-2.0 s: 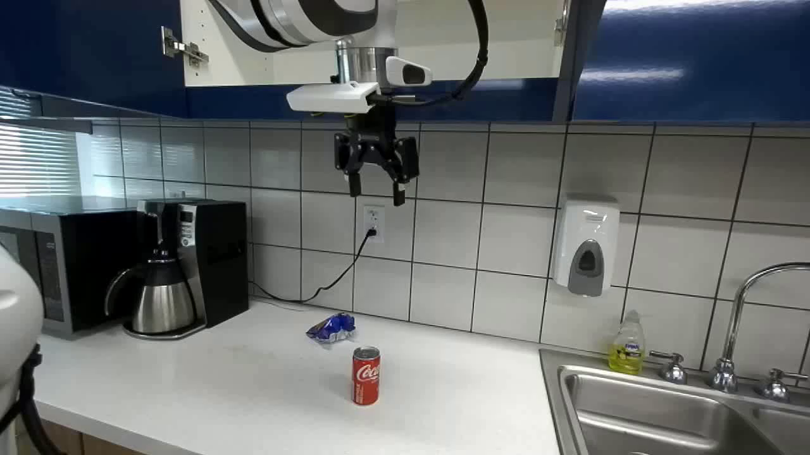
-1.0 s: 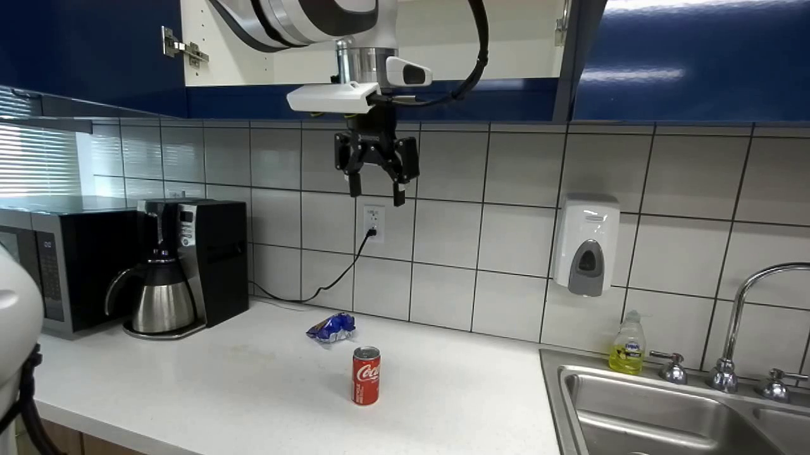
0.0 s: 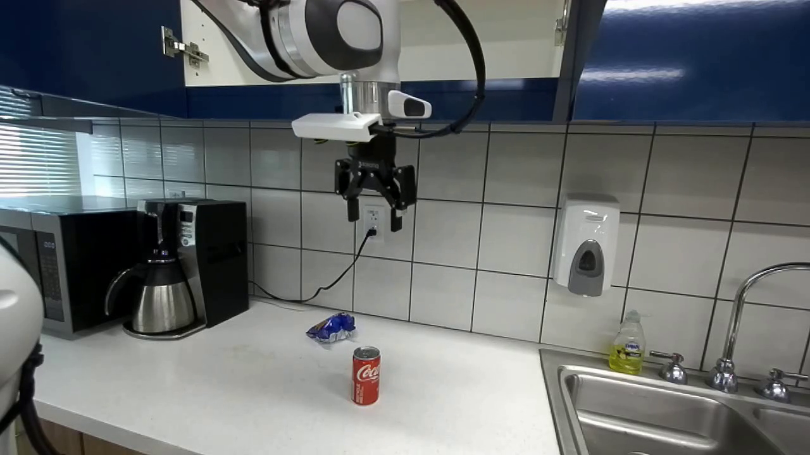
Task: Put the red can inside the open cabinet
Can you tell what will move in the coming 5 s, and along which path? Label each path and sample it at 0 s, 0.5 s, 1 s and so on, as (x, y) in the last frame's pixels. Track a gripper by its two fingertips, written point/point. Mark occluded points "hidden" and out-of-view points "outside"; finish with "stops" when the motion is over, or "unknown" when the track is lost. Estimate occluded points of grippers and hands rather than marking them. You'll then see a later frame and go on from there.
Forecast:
gripper: (397, 230)/(356, 222) (399, 256)/(360, 248) (394, 299)/(355, 290) (383, 320)/(345, 311) (379, 341)/(340, 333) (384, 360)/(345, 353) (383, 374)/(344, 367) (375, 372)/(338, 365) (377, 371)/(340, 363) (381, 371)/(345, 363) (383, 370)/(347, 362)

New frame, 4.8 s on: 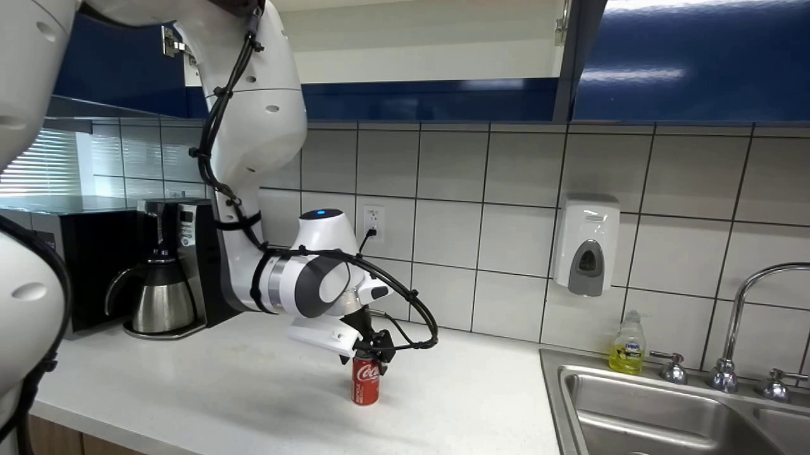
red Coca-Cola can: (366, 377) (366, 377) (367, 370) (368, 363) (368, 353) (370, 330) (369, 304) (362, 270) (356, 239) (350, 214) (346, 191)
gripper: (383, 370)/(346, 363) (382, 370)/(350, 364) (379, 371)/(355, 366) (380, 367)/(357, 362) (381, 350)/(358, 346) (385, 329)/(361, 326) (382, 302)/(358, 300) (375, 263)/(351, 262) (370, 230)/(346, 230) (365, 207)/(340, 207) (363, 182)/(338, 183)

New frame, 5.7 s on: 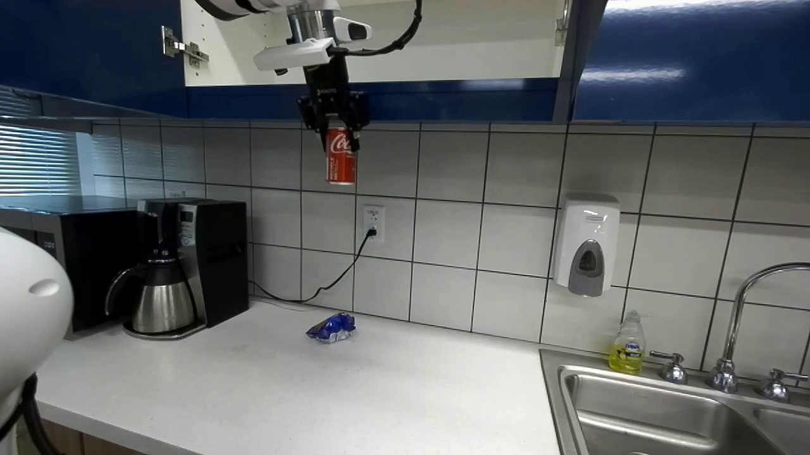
red Coca-Cola can: (340, 157) (342, 127) (343, 106) (339, 90) (337, 76) (336, 60) (336, 43) (338, 38) (342, 44) (347, 52) (348, 57)
gripper: (356, 151)/(331, 152) (357, 121)/(331, 123) (359, 100)/(333, 102) (355, 84)/(329, 86) (353, 70)/(327, 72) (350, 50)/(325, 52) (351, 34)/(325, 37) (352, 29)/(327, 32) (357, 39)/(333, 41) (361, 49)/(338, 51) (362, 53)/(340, 54)

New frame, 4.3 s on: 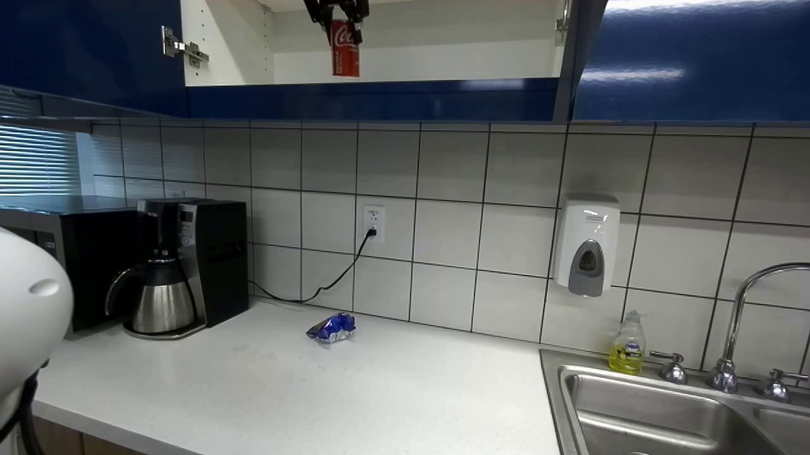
gripper: (359, 43)/(336, 45) (362, 52)/(340, 54) (362, 53)/(340, 55) (363, 53)/(341, 56) (364, 54)/(343, 57) (370, 58)/(342, 62) (372, 60)/(342, 65) (372, 54)/(342, 59) (371, 48)/(340, 53) (371, 35)/(339, 41) (369, 28)/(336, 35)

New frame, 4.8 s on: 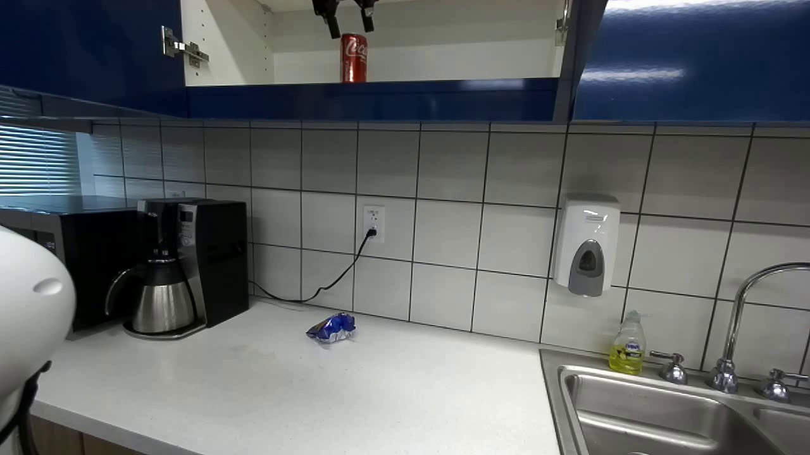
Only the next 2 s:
gripper: (370, 31)/(338, 38) (365, 24)/(330, 32) (356, 28)/(319, 36) (343, 46)/(303, 52) (331, 78)/(288, 82)

